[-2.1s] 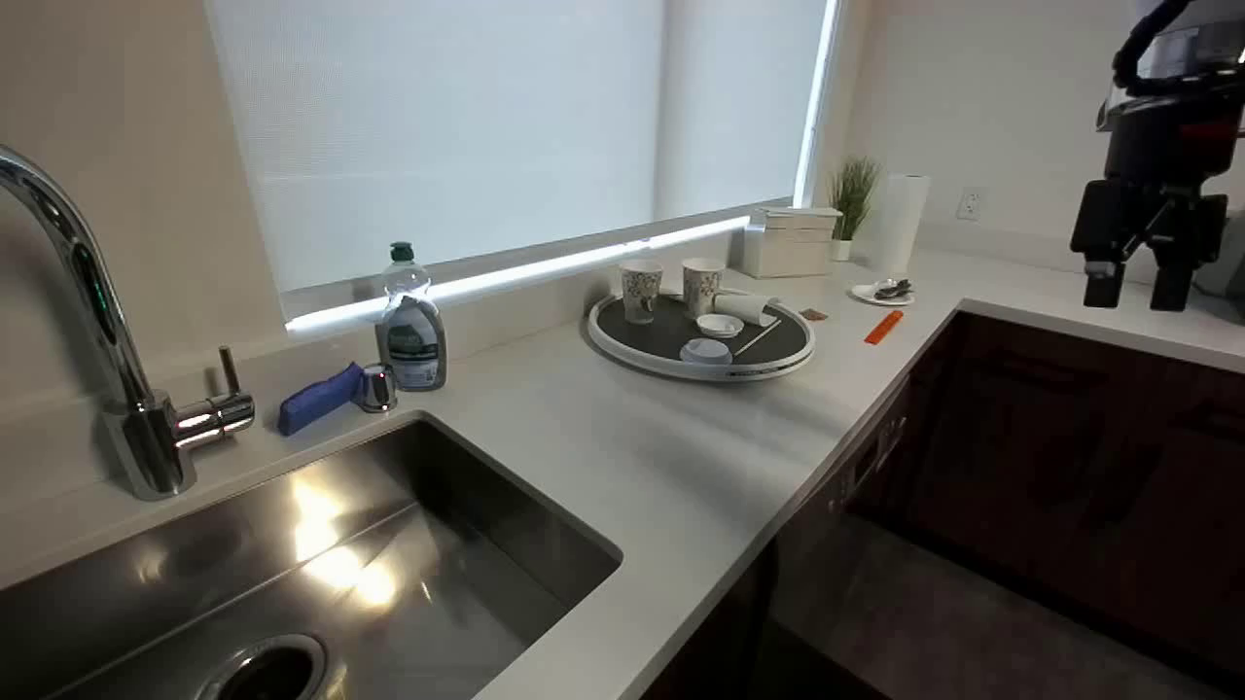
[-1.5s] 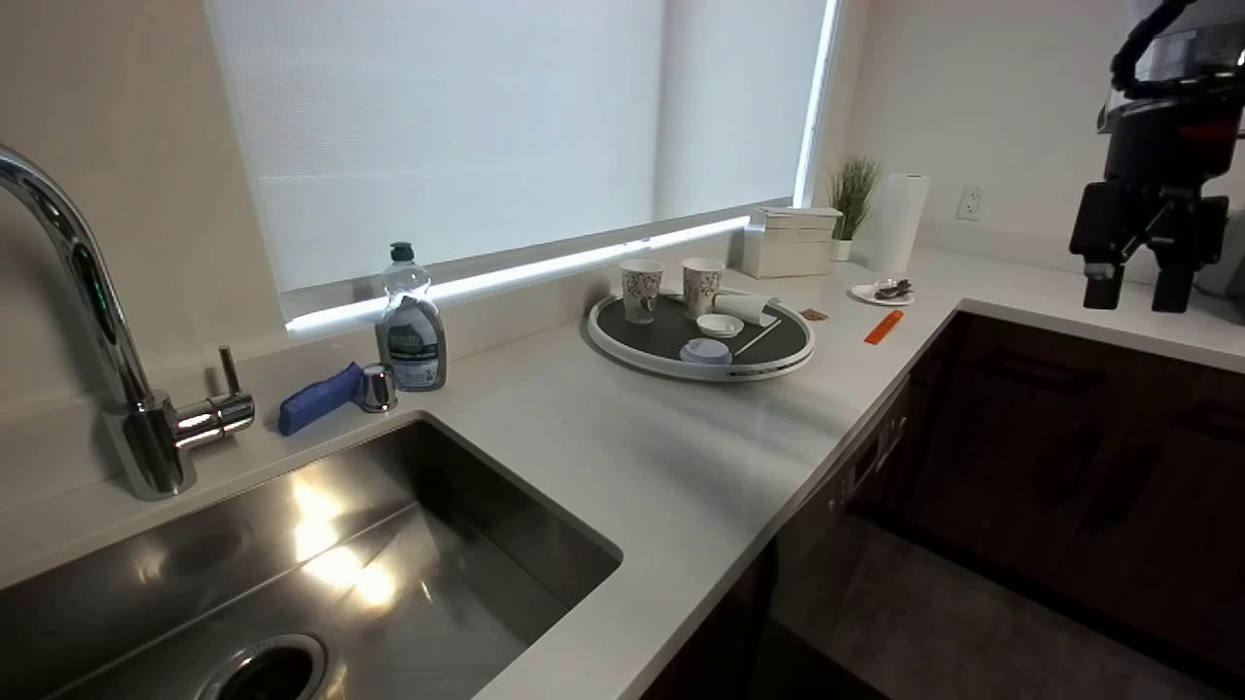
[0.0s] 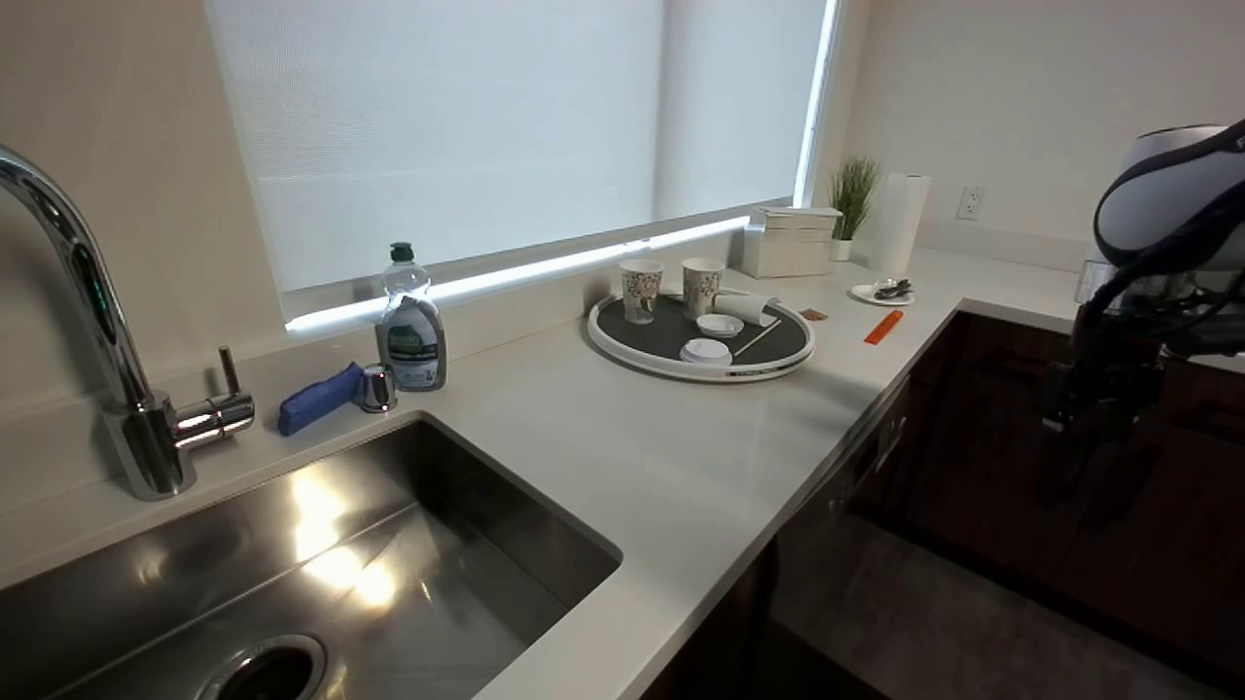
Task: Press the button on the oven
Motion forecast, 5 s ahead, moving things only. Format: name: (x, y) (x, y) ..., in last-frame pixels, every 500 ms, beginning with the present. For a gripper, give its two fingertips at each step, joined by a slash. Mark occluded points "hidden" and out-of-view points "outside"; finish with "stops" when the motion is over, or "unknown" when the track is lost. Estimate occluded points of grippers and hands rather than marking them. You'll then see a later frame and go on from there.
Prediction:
gripper: (1110, 441)/(1055, 449) (1057, 425)/(1027, 446) (1022, 450)/(1005, 470) (1017, 446)/(999, 467) (1004, 443)/(982, 459) (967, 451)/(959, 456) (931, 450)/(931, 450) (906, 442)/(906, 442) (893, 440)/(892, 441) stops

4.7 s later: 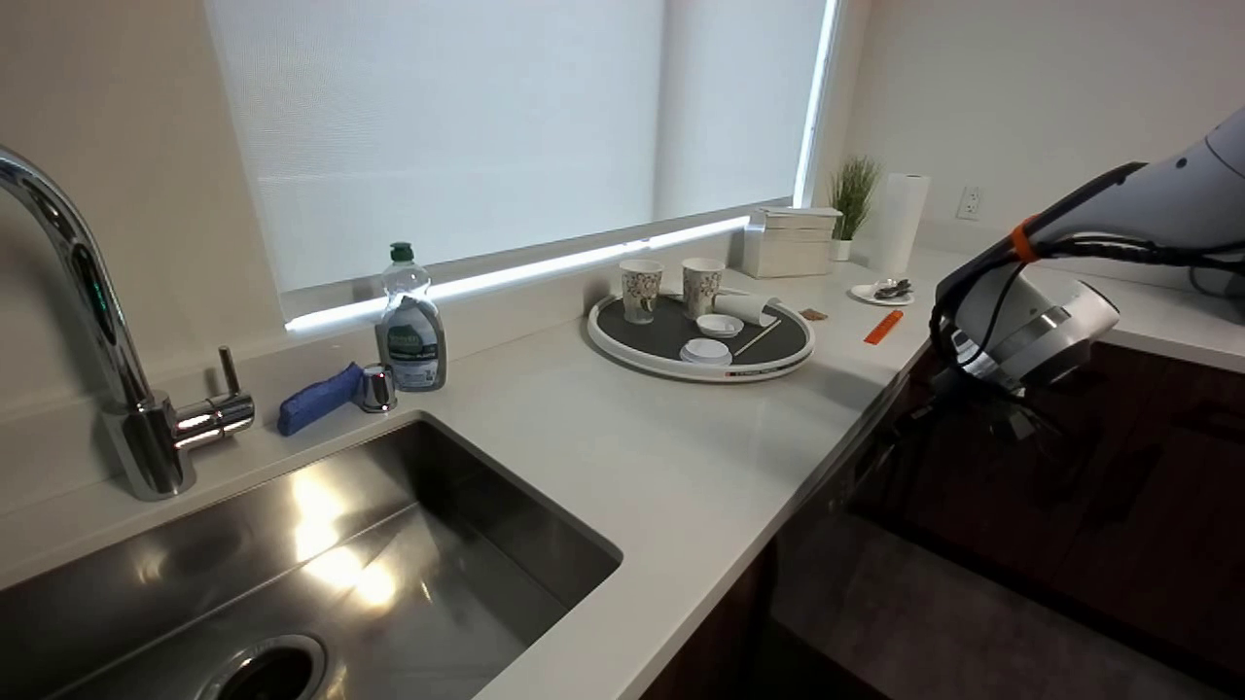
gripper: (886, 443)/(886, 443) (887, 441)/(886, 441) (887, 440)/(886, 440) (886, 439)/(886, 439) (886, 438)/(886, 438) (887, 438)/(887, 438) (899, 434)/(899, 434) (923, 452)/(923, 452) (938, 448)/(930, 456) (955, 438)/(944, 459) (966, 432)/(954, 454)

